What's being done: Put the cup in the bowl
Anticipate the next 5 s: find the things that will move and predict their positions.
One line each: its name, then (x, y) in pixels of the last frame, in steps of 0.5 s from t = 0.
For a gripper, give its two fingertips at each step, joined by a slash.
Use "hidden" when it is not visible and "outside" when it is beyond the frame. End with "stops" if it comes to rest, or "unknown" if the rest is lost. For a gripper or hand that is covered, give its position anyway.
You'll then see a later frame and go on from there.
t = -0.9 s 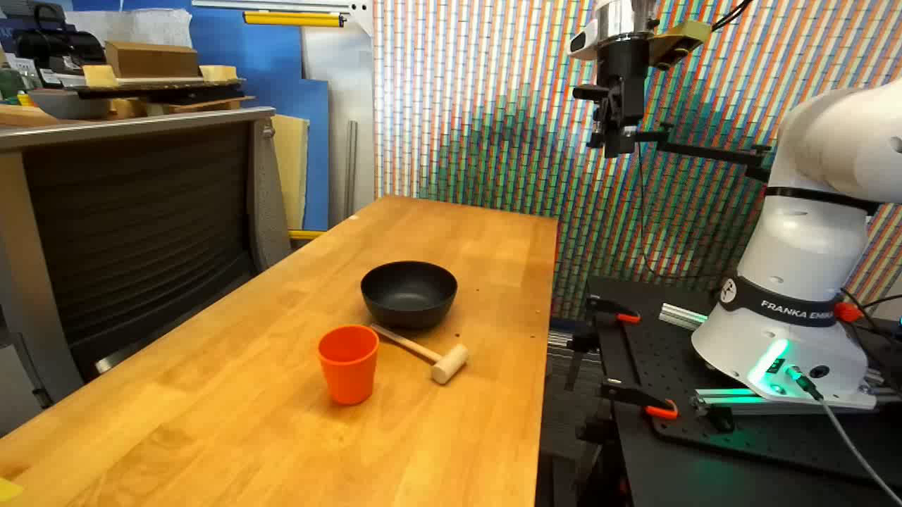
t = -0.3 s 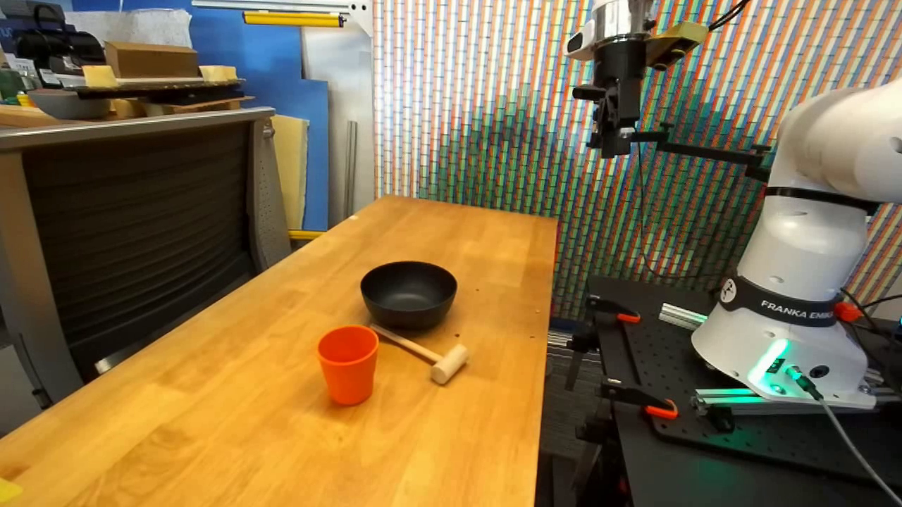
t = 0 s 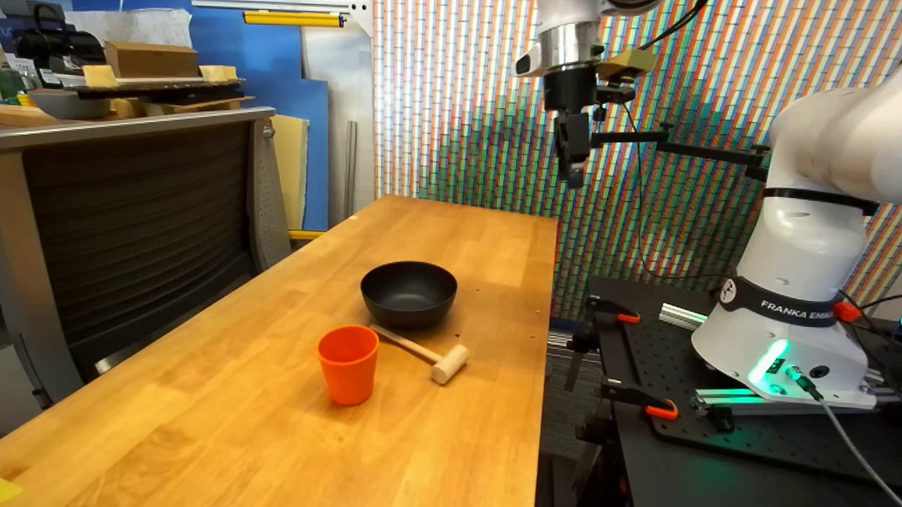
orange plastic cup: (348, 363) (348, 363) (348, 363) (348, 363) (346, 362) (345, 359) (349, 348) (370, 263) (412, 240) (419, 268) (420, 287)
gripper: (564, 180)/(574, 188) (493, 222)/(502, 244) (412, 255)/(418, 284) (359, 281)/(364, 314) (341, 297)/(345, 329) (350, 328)/(353, 346) (353, 339)/(353, 341) (370, 251)/(370, 252) (422, 226)/(422, 227) (430, 261)/(430, 262) (420, 265)/(417, 273)

